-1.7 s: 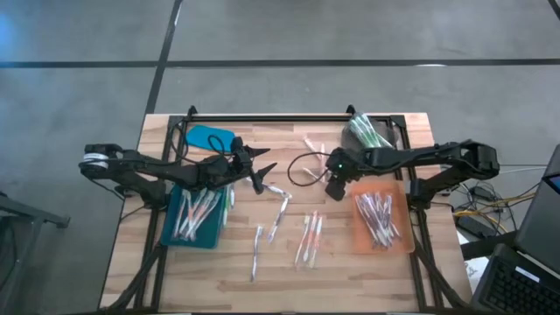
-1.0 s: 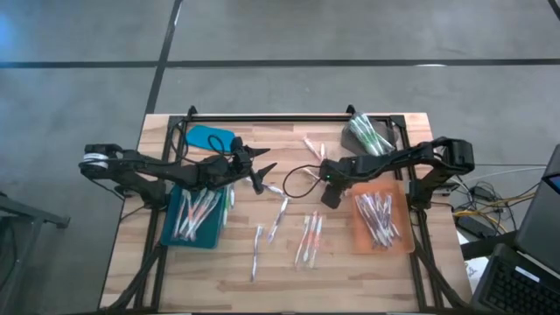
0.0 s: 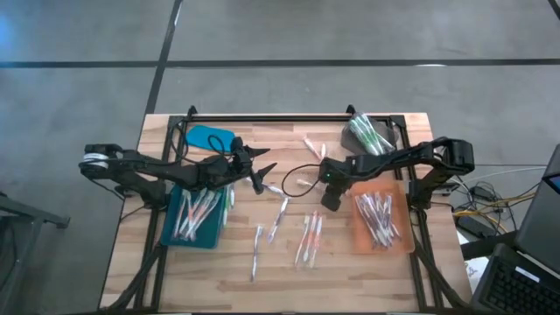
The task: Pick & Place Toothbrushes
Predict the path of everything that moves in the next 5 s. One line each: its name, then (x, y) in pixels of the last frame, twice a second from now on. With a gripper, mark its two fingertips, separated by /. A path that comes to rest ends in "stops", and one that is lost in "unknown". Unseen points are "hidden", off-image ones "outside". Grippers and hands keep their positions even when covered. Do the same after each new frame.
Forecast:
wrapped orange and white toothbrush: (318, 185) (314, 186) (312, 188) (314, 189) (315, 190) (315, 192) (314, 192) (313, 192) (309, 190) (297, 187) (280, 184)
robot's left gripper: (270, 149)/(276, 162) (270, 150)/(276, 163) (270, 150)/(276, 163) (279, 165)/(281, 180) (293, 180)/(291, 197) (312, 182)/(310, 199) (317, 186)/(315, 198) (316, 192)/(316, 193) (316, 192)/(316, 193) (314, 194)/(314, 196) (287, 177)/(287, 179)
robot's right gripper: (326, 195)/(326, 195) (314, 201)/(314, 200) (319, 180)/(319, 179) (317, 185)/(317, 184) (316, 190)/(317, 189) (313, 193)/(313, 192) (313, 193)/(313, 192) (313, 194)/(313, 193) (313, 195)/(313, 194) (316, 198)/(318, 187) (330, 179)/(339, 163)

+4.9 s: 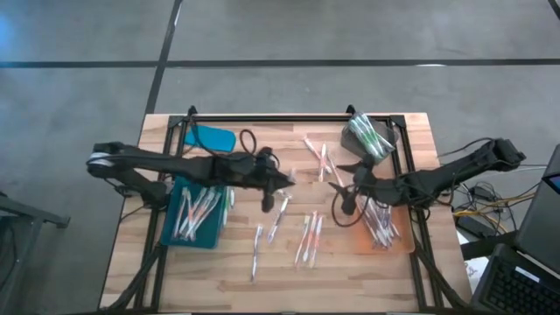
wrapped orange and white toothbrush: (288, 185) (249, 182) (216, 182) (205, 197) (199, 206) (197, 211) stops
robot's left gripper: (295, 181)/(295, 183) (257, 170)/(257, 171) (217, 173)/(218, 174) (198, 191)/(199, 192) (197, 209)/(198, 209) (194, 214)/(195, 215) (192, 213)/(197, 216) (196, 209)/(204, 214) (217, 187)/(224, 193) (239, 172)/(244, 181) (257, 177)/(260, 187)
robot's right gripper: (329, 183)/(336, 168) (336, 170)/(347, 153) (337, 171)/(348, 156) (336, 176)/(345, 161) (336, 178)/(346, 162) (336, 178)/(346, 163) (336, 178)/(346, 163) (336, 178)/(346, 162) (337, 177)/(345, 163) (336, 177)/(345, 163) (333, 181)/(341, 165)

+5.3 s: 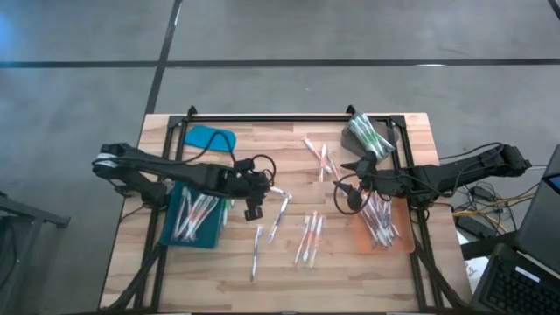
wrapped orange and white toothbrush: (302, 240) (302, 240) (302, 240) (302, 240) (302, 240) (302, 240) (304, 239) (307, 237) (304, 228) (301, 218) (292, 209)
robot's left gripper: (263, 185)/(265, 195) (261, 175)/(266, 183) (253, 170)/(260, 177) (252, 168)/(257, 176) (252, 169)/(258, 177) (252, 170)/(257, 177) (254, 180)/(258, 188) (254, 196)/(259, 203) (263, 206)/(268, 212) (278, 218)/(281, 222) (281, 218)/(283, 222)
robot's right gripper: (333, 182)/(340, 167) (331, 176)/(339, 163) (321, 181)/(330, 168) (309, 227)/(307, 212) (304, 243)/(297, 233) (307, 241)/(301, 234) (308, 242)/(305, 239) (307, 239)/(306, 238) (304, 227)/(303, 227) (299, 209)/(299, 209) (295, 204)/(295, 204)

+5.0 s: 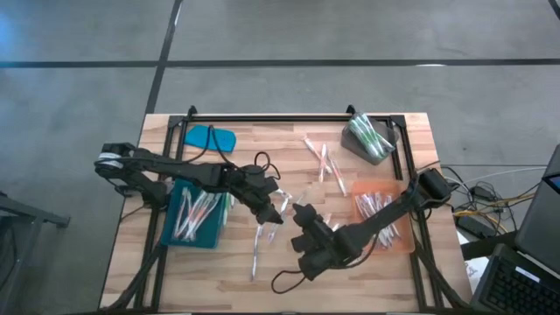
wrapped orange and white toothbrush: (292, 209) (292, 204) (292, 203) (279, 190) (237, 163) (220, 168) (211, 186) (206, 198) (205, 201) (205, 204) (202, 208)
robot's left gripper: (281, 218)/(283, 222) (282, 220)/(282, 221) (281, 220)/(282, 221) (269, 208)/(270, 209) (230, 184)/(231, 185) (215, 188)/(216, 189) (205, 209)/(207, 209) (200, 222)/(202, 223) stops
robot's right gripper: (295, 204)/(295, 204) (293, 202)/(293, 202) (294, 203)/(292, 201) (297, 210)/(298, 202) (320, 197)/(325, 185) (315, 203)/(319, 190) stops

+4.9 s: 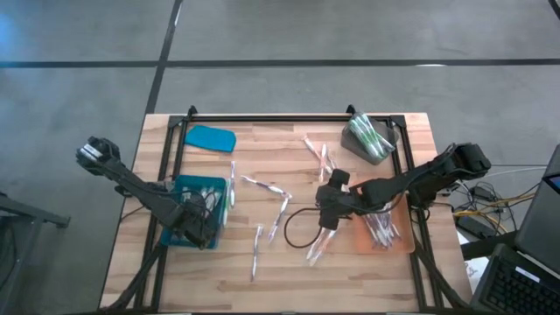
wrapped orange and white toothbrush: (323, 163) (323, 163) (323, 163) (323, 163) (323, 163) (323, 163) (322, 162) (322, 162) (321, 162) (321, 165) (316, 173)
robot's left gripper: (197, 225)/(202, 227) (196, 225)/(204, 228) (207, 207)/(213, 209) (214, 178)/(220, 181) (219, 178)/(225, 182) stops
robot's right gripper: (316, 204)/(320, 188) (316, 204)/(320, 189) (318, 209)/(319, 196) (323, 197)/(322, 185) (332, 181)/(331, 170) (327, 179)/(325, 169) (323, 181)/(320, 172) (317, 174)/(315, 168) (314, 170)/(314, 170) (313, 168)/(313, 168) (306, 169)/(306, 169)

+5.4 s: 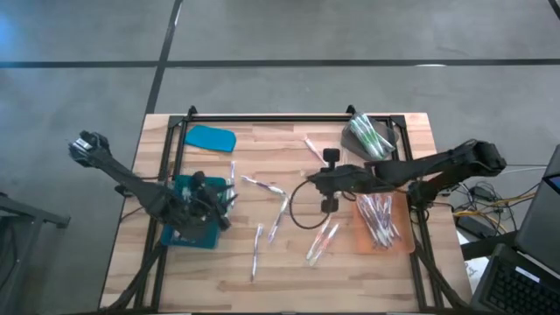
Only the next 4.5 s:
wrapped orange and white toothbrush: (311, 180) (300, 214) (292, 231) (291, 230) (290, 229) (289, 230) (283, 226) (272, 215) (239, 204) (206, 192)
robot's left gripper: (234, 185)/(239, 194) (254, 201)/(257, 210) (276, 223)/(277, 234) (286, 227)/(286, 237) (292, 228)/(291, 236) (292, 230)/(292, 231) (292, 229)/(292, 230) (273, 218)/(273, 219) (235, 202)/(236, 203) (200, 201)/(201, 202)
robot's right gripper: (307, 178)/(307, 178) (300, 216)/(300, 215) (292, 232)/(292, 232) (290, 232)/(290, 232) (290, 232)/(290, 232) (290, 232)/(290, 232) (290, 233)/(290, 231) (298, 220)/(298, 209) (303, 207)/(305, 192) (303, 206)/(307, 189)

